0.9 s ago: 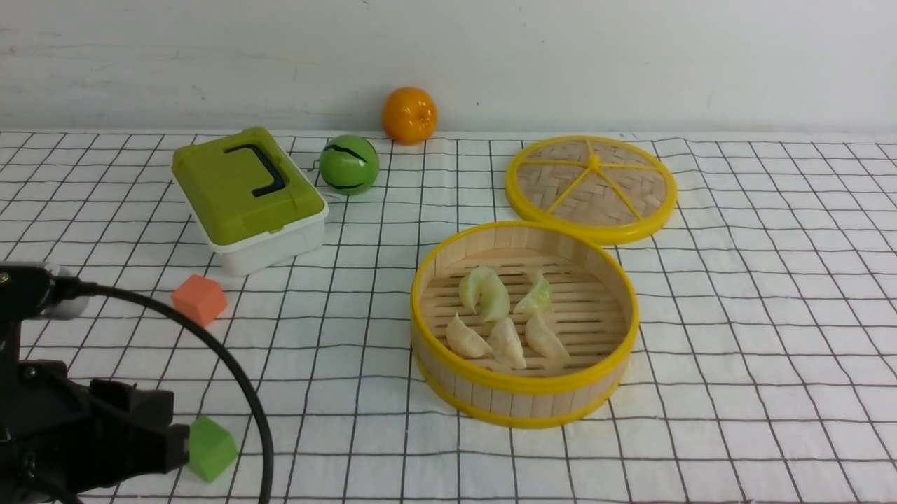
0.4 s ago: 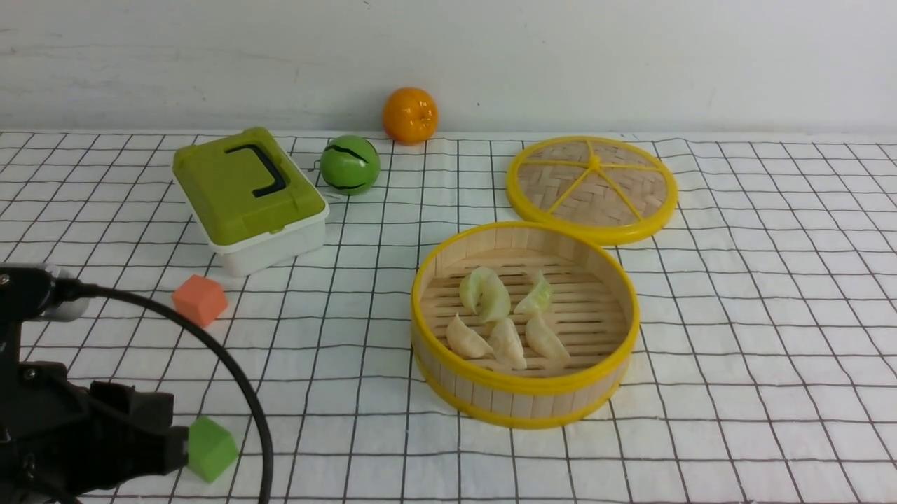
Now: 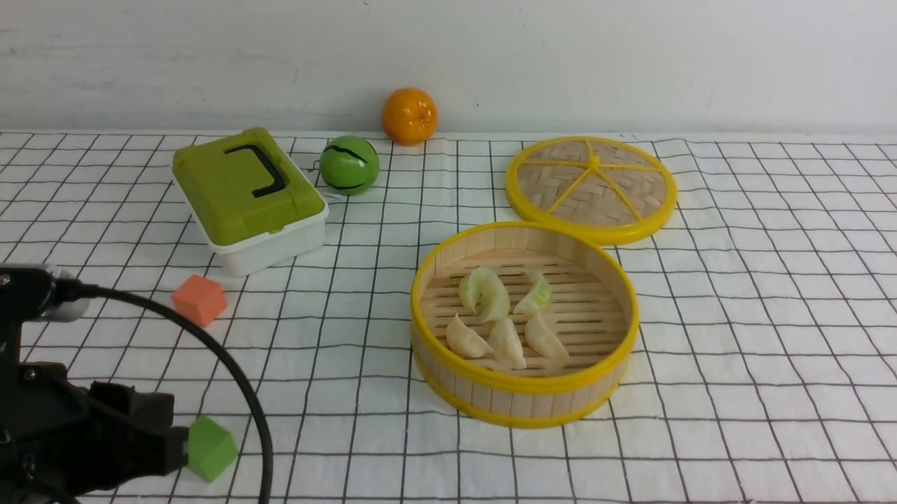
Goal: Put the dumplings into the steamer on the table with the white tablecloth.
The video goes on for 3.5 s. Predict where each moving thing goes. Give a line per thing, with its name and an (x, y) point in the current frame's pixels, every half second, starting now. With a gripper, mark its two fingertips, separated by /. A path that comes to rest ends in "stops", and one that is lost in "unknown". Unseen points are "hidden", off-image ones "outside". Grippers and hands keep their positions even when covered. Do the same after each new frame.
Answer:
robot's left gripper: (142, 406)/(169, 407) (138, 411)/(168, 413) outside outside outside stops

